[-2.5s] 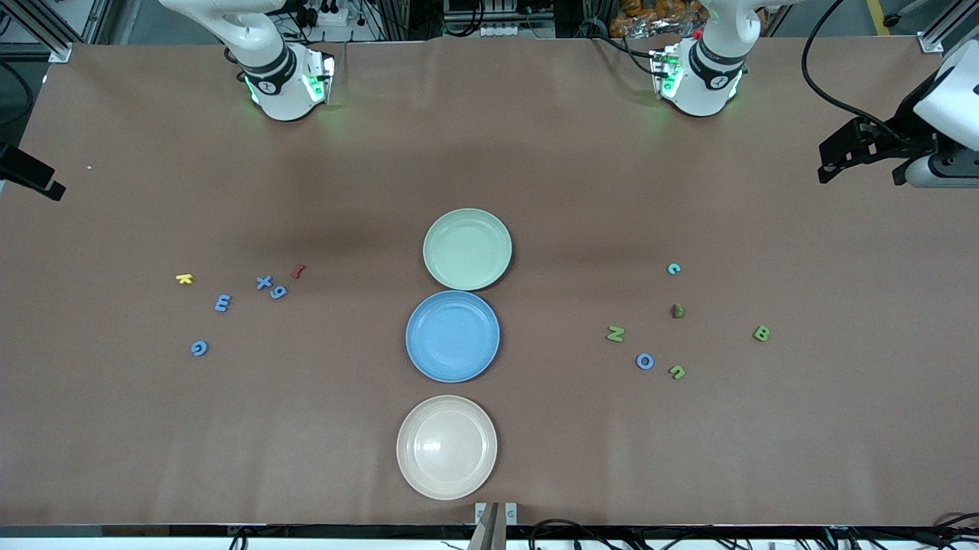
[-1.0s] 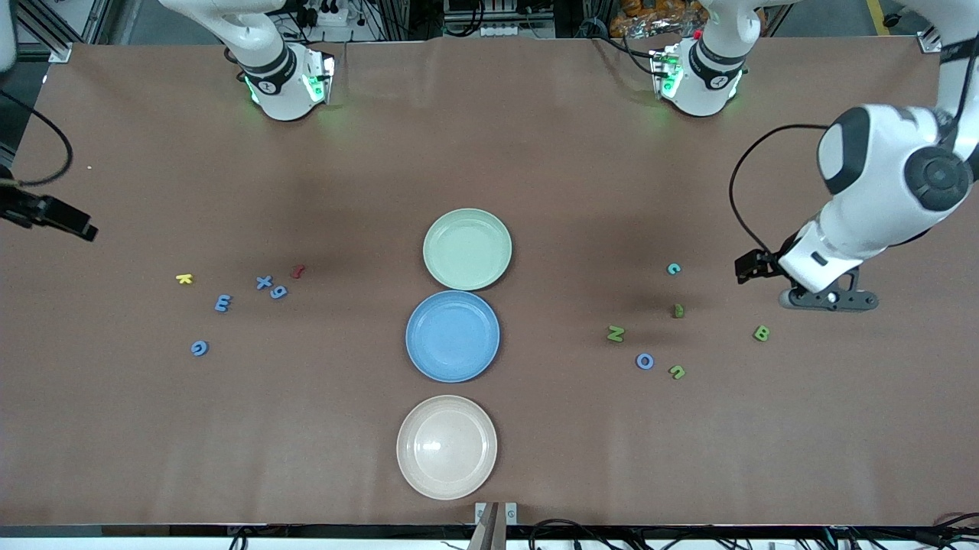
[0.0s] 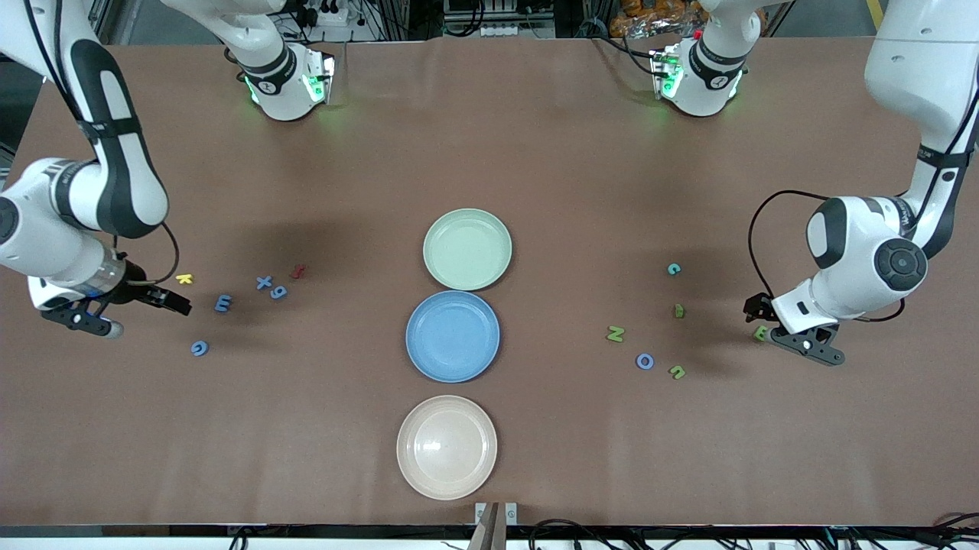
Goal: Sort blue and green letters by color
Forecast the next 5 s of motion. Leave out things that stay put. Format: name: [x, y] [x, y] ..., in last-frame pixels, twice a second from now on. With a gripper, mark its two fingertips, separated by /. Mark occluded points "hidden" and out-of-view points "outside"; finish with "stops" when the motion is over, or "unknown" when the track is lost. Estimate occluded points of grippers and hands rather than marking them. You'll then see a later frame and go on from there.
blue letter E: [223, 302] [223, 302] [223, 302] [223, 302] [223, 303] [240, 308] [300, 315] [366, 324] [418, 333] [441, 344] [444, 347]
green letter B: [762, 333] [762, 333] [762, 333] [762, 333] [762, 333] [762, 334] [763, 335] [759, 337] [696, 329] hidden hidden
robot's left gripper: [750, 319]/[790, 334] [750, 328]/[783, 344] [753, 331]/[783, 346] [763, 330]/[791, 345] [760, 330]/[786, 344] [758, 330]/[783, 343] [754, 328]/[778, 340] [759, 333]/[770, 339] [692, 327]/[704, 331] [595, 298]/[607, 299] [503, 256]/[515, 255]
robot's right gripper: [149, 299]/[188, 311] [181, 302]/[216, 313] [196, 298]/[230, 308] [211, 300]/[235, 307] [217, 304]/[227, 307] [223, 313]/[233, 316] [285, 323]/[295, 327] [357, 326]/[367, 331] [412, 338]/[422, 343] [409, 330]/[436, 350] [318, 354]/[347, 381]

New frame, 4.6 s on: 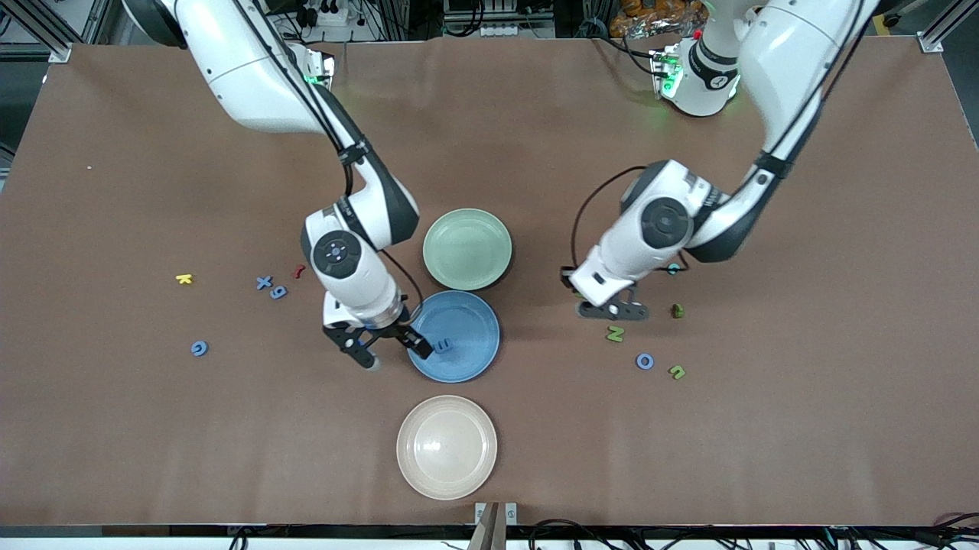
blue letter G: [199, 348] hidden hidden [199, 348] [199, 348] [199, 348] [198, 349] [206, 351] [244, 354] [315, 352] [387, 341]
robot's left gripper: [571, 288]/[584, 288] [492, 254]/[504, 253] [473, 263]/[497, 258] [507, 296]/[535, 291] [583, 326]/[610, 328] [594, 326]/[619, 330] [595, 326]/[622, 331] [601, 331]/[629, 336] [608, 335]/[623, 338] [587, 326]/[601, 328] [516, 282]/[531, 280]
robot's right gripper: [392, 331]/[422, 355] [288, 360]/[319, 385] [196, 362]/[235, 368] [164, 347]/[205, 345] [174, 347]/[215, 345] [178, 348]/[212, 347] [185, 353]/[200, 352] [186, 353]/[201, 354] [237, 358]/[251, 360] [306, 355]/[321, 358] [378, 344]/[394, 346]

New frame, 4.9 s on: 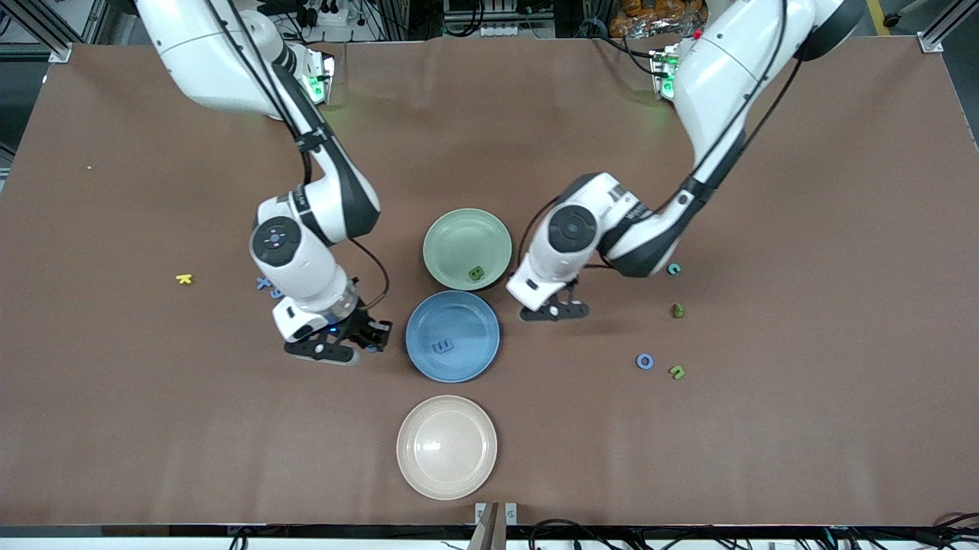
blue letter G: [375, 344] [419, 335] stops
robot's left gripper: [526, 289]/[541, 288] [478, 259]/[492, 256] [466, 257]/[495, 249] [509, 305]/[550, 298] [600, 323]/[642, 324] [641, 324]/[684, 325] [649, 319]/[690, 321] [654, 311]/[691, 313] [673, 310]/[680, 310] [661, 312]/[665, 312] [581, 291]/[586, 291]
robot's right gripper: [367, 345]/[383, 347] [426, 332]/[441, 334] [409, 332]/[446, 339] [329, 345]/[366, 362] [234, 327]/[271, 345] [232, 305]/[266, 321] [231, 292]/[258, 315] [235, 284]/[242, 320] [247, 278]/[246, 316] [262, 270]/[260, 305] [268, 266]/[266, 301]

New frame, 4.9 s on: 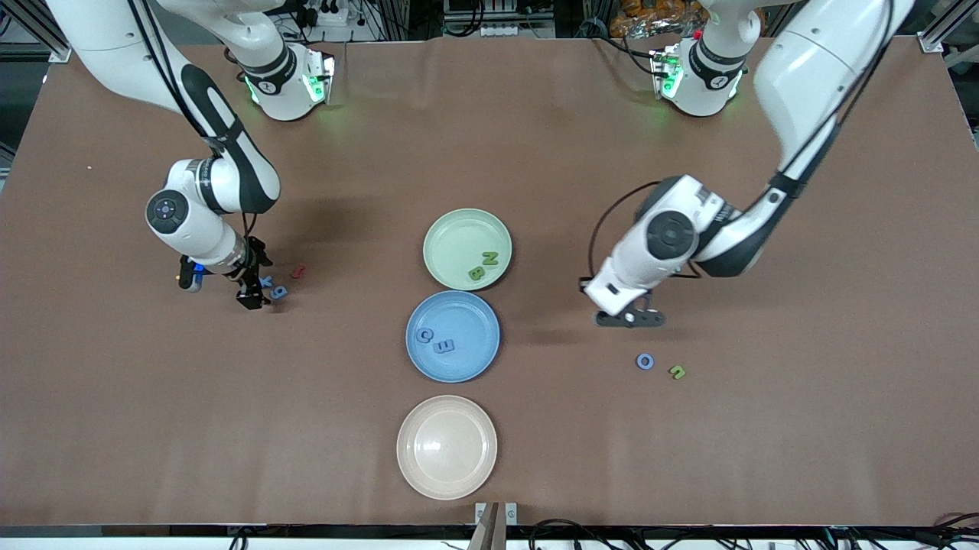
blue letter X: [265, 283] [265, 283] [265, 283] [265, 283] [286, 294] [308, 306] [363, 311] hidden hidden hidden [444, 322]
robot's left gripper: [598, 296]/[603, 296] [498, 249]/[502, 249] [471, 249]/[487, 244] [504, 293]/[543, 284] [596, 334]/[638, 332] [656, 350]/[699, 355] [666, 368]/[710, 375] [675, 377]/[711, 385] [684, 376]/[713, 392] [683, 366]/[711, 391] [673, 359]/[698, 383]
robot's right gripper: [268, 266]/[266, 302] [269, 267]/[267, 300] [267, 280]/[268, 291] [264, 281]/[265, 291] [241, 288]/[245, 298] [284, 302]/[293, 311] [355, 308]/[367, 312] [414, 308]/[426, 310] [442, 317]/[455, 318] [414, 327]/[451, 332] [327, 323]/[366, 338]

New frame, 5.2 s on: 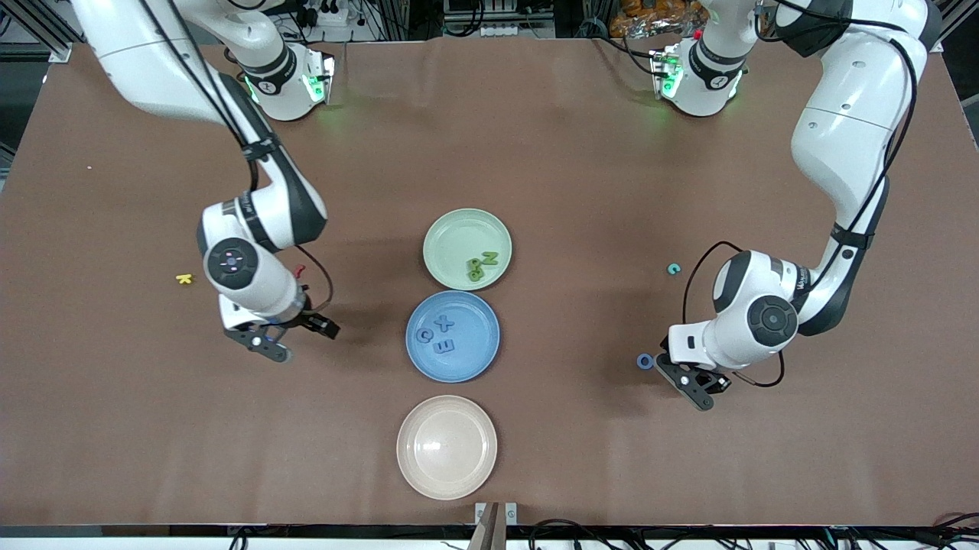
blue lowercase letter g: hidden [280, 289] [280, 289] [280, 289] [280, 289] [281, 290] [277, 291] [270, 298] [291, 313] [346, 322] hidden
robot's left gripper: [667, 358]/[692, 382] [665, 355]/[686, 377] [670, 365]/[679, 374] [640, 357]/[650, 364] [556, 308]/[567, 311] [488, 261]/[499, 261] [456, 238]/[474, 237] [458, 272]/[498, 264] [549, 307]/[599, 298] [622, 287]/[678, 277] [671, 268]/[730, 259]
robot's right gripper: [295, 316]/[331, 334] [252, 283]/[279, 310] [265, 276]/[279, 309] [274, 270]/[287, 303] [276, 271]/[287, 302] [278, 284]/[284, 300] [279, 289]/[283, 298] [248, 293]/[255, 302] [284, 314]/[294, 320] [362, 325]/[374, 328] [419, 320]/[431, 320]

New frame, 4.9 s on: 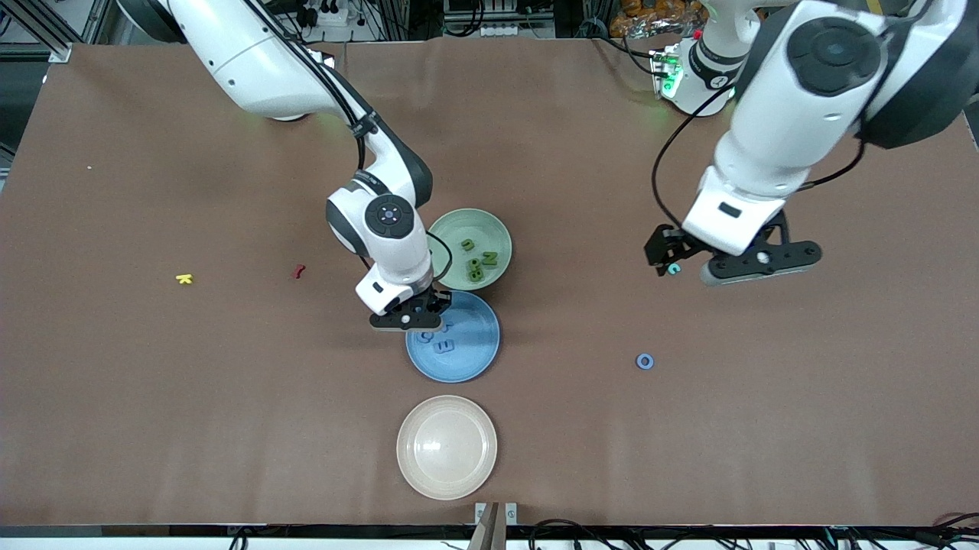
robot's left gripper: [659, 273]/[718, 262] [715, 234]/[779, 228] [766, 198]/[834, 196] [796, 193]/[864, 192] [830, 197]/[898, 195] [820, 196]/[888, 197] stops
robot's right gripper: [416, 318]/[429, 318] [418, 327]/[442, 326] [373, 324]/[416, 328] [270, 346]/[316, 357] [193, 339]/[242, 350] [110, 315]/[162, 325] [54, 263]/[110, 276] [17, 212]/[76, 227] outside/[47, 205] outside/[36, 211] outside/[28, 216]

